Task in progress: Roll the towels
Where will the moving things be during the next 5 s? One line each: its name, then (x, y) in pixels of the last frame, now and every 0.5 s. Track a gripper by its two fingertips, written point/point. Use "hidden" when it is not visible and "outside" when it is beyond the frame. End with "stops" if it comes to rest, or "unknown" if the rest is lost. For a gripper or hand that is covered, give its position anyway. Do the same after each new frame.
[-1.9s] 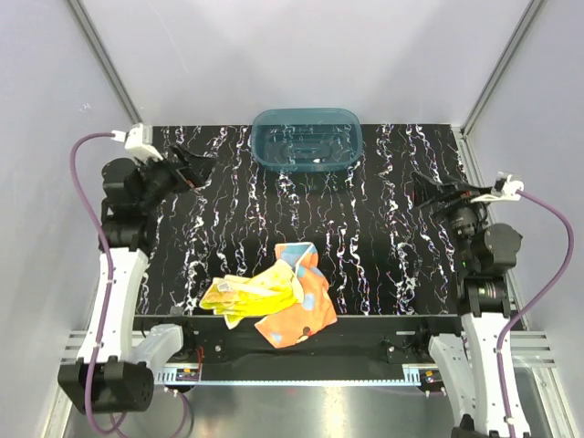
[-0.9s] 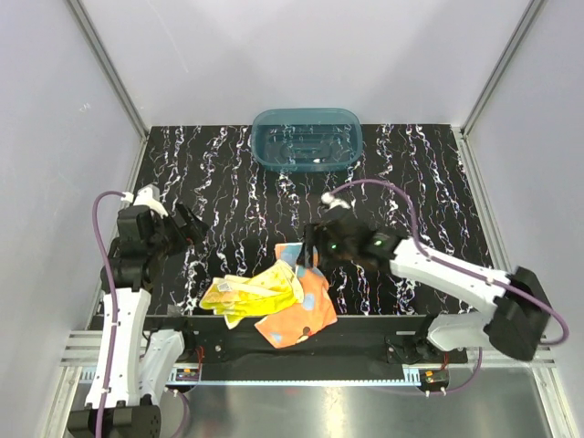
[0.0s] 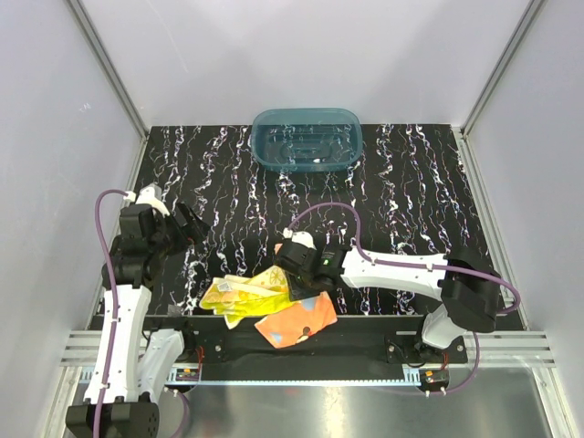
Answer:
yellow patterned towel: (255, 294) (255, 295) (280, 256) (291, 240) (291, 240) (291, 240) (291, 240) (280, 239) (266, 235) stops
robot's left gripper: (180, 239)/(208, 226) (181, 238)/(208, 226) (180, 238)/(208, 227) (185, 241)/(213, 229) (230, 234)/(248, 231) (239, 238)/(253, 236) (246, 241)/(247, 241) (223, 230)/(223, 230) (204, 234)/(204, 234) stops
robot's right gripper: (291, 296)/(298, 295) (296, 288)/(296, 288) (300, 190)/(322, 187) (340, 218)/(371, 217) (332, 226)/(363, 225) (335, 227)/(366, 225) (336, 230)/(367, 228) (287, 272)/(315, 264) (261, 298)/(288, 292) (270, 292)/(286, 289) (290, 280)/(290, 280)

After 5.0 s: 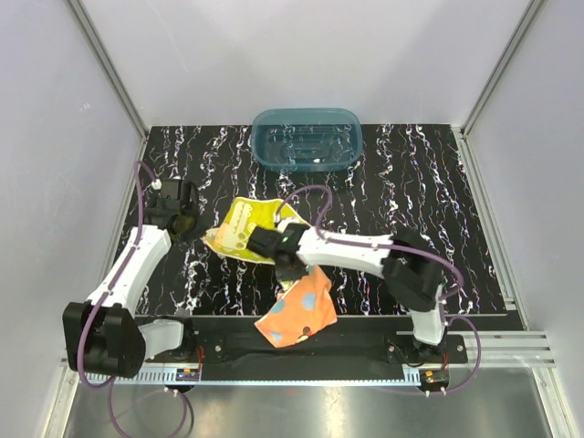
yellow patterned towel: (263, 234) (281, 221) (303, 177) (290, 210) (284, 213) (284, 213) (284, 213) (287, 214) stops
robot's left gripper: (202, 233)/(202, 233) (202, 214)/(202, 214) (213, 166)/(213, 166) (215, 250)/(218, 248) (212, 253)/(215, 251) (203, 253)/(216, 246) (200, 253)/(213, 245) (200, 261)/(213, 252) (199, 263)/(215, 252) (202, 259)/(214, 251) (209, 249)/(209, 249)
robot's right gripper: (293, 276)/(293, 276) (339, 207)/(339, 207) (371, 167)/(371, 167) (368, 239)/(391, 250) (361, 226)/(382, 238) (358, 221)/(373, 230) (363, 227)/(364, 228) (367, 239)/(367, 239) stops

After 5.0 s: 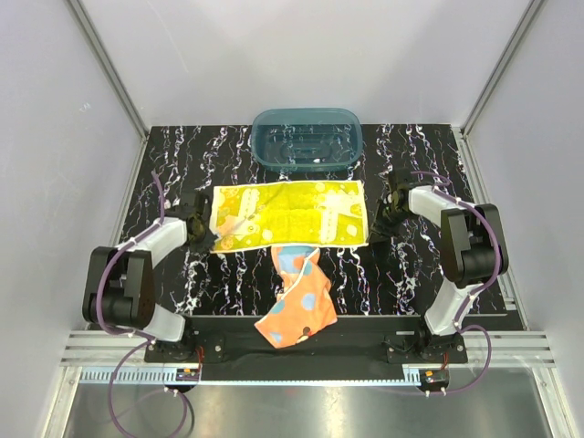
yellow patterned towel: (289, 214) (288, 213) (287, 225) (288, 228) (288, 225) (288, 223) (288, 223) (288, 223) (288, 223) (288, 223) (295, 223)
robot's left gripper: (209, 248)/(209, 248) (205, 231)/(205, 231) (200, 240)/(200, 240) (200, 233)/(200, 233) (206, 215)/(206, 215) (210, 208)/(210, 208) (203, 198)/(218, 192) (182, 198)/(205, 191) (183, 218)/(205, 211) stops
robot's right gripper: (368, 241)/(368, 241) (368, 222)/(368, 222) (374, 233)/(374, 233) (373, 227)/(373, 227) (374, 212)/(374, 212) (371, 212)/(371, 212) (364, 197)/(380, 206) (374, 210)/(392, 221) (368, 231)/(380, 241) (366, 233)/(374, 239) (368, 236)/(369, 237)

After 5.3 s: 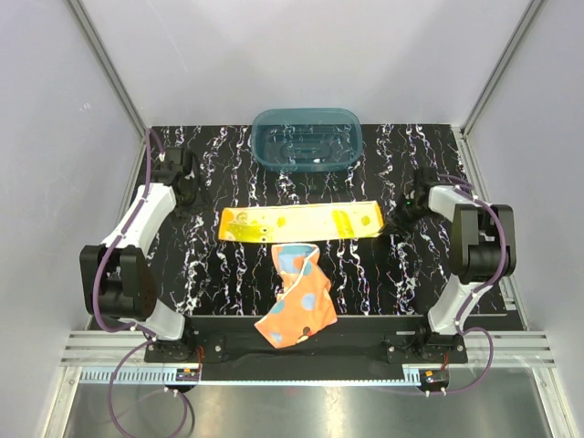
yellow patterned towel: (301, 223) (337, 221) (333, 221) (325, 221) (320, 222) (317, 224) (311, 224) stops
robot's left gripper: (187, 218)/(208, 211) (191, 218)/(212, 211) (189, 241)/(211, 234) (188, 245)/(210, 238) (188, 245)/(210, 238) (190, 245)/(212, 238) (189, 246)/(211, 239) (225, 220)/(246, 218) (274, 214)/(290, 214) (280, 218)/(287, 218) (284, 220)/(284, 220)
robot's right gripper: (382, 232)/(382, 232) (430, 214)/(430, 214) (373, 192)/(373, 192) (327, 198)/(327, 198) (310, 206)/(310, 206) (292, 223)/(292, 223) (266, 234)/(284, 229) (319, 197)/(337, 199) (350, 223)/(361, 226) stops

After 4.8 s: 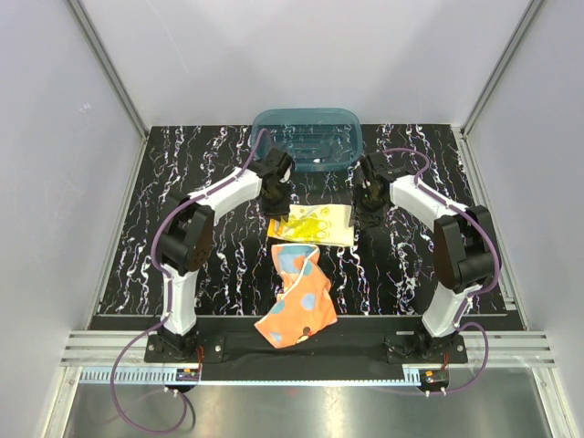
yellow patterned towel: (311, 224) (308, 225) (305, 225) (301, 225) (298, 224) (295, 222) (291, 220) (287, 218) (287, 218) (287, 217) (291, 213)
orange polka-dot towel: (298, 299) (298, 299) (298, 299) (298, 299) (298, 299) (298, 299) (298, 299) (298, 299) (298, 299) (304, 290) (367, 235)
robot's left gripper: (281, 220)/(287, 220) (280, 224)/(280, 224) (272, 215)/(272, 215) (258, 218)/(272, 219) (265, 217)/(279, 216) (270, 230)/(281, 229) (247, 219)/(257, 216) (232, 205)/(245, 201) (224, 208)/(238, 205) (214, 221)/(230, 218) (212, 222)/(227, 219)
robot's right gripper: (351, 225)/(361, 227) (352, 228)/(362, 230) (352, 228)/(362, 230) (344, 208)/(352, 210) (327, 206)/(332, 207) (332, 214)/(336, 216) (320, 212)/(323, 214) (317, 210)/(327, 215) (311, 274)/(337, 271) (322, 286)/(323, 286) (394, 202)/(394, 202)

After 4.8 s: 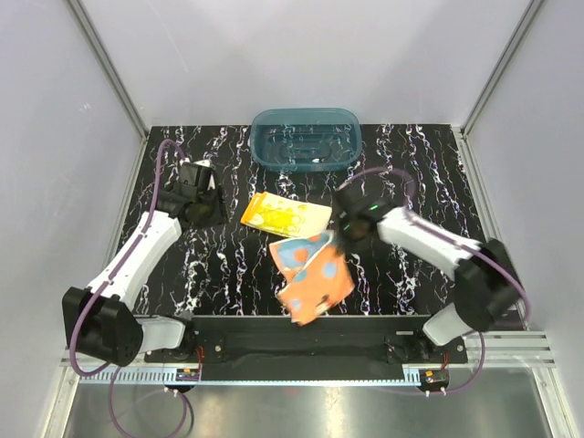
yellow patterned towel: (287, 216) (294, 211) (293, 212) (292, 212) (291, 214) (290, 218) (290, 223) (292, 228) stops
orange polka-dot towel: (312, 275) (403, 212) (411, 214) (419, 216) (425, 218) stops
robot's left gripper: (212, 222)/(227, 219) (224, 218)/(239, 216) (250, 214)/(264, 213) (256, 214)/(268, 212) (251, 218)/(263, 215) (239, 209)/(251, 208) (253, 212)/(266, 213) (256, 224)/(269, 225) (286, 235)/(298, 241) (313, 255)/(328, 267) (317, 256)/(331, 268)
robot's right gripper: (340, 253)/(340, 253) (424, 196)/(437, 204) (384, 191)/(399, 201) (328, 198)/(335, 202) (318, 225)/(324, 228) (306, 228)/(321, 233) (319, 206)/(324, 207) (323, 231)/(327, 232) (343, 194)/(362, 200) (389, 221)/(410, 231) (385, 223)/(405, 232)

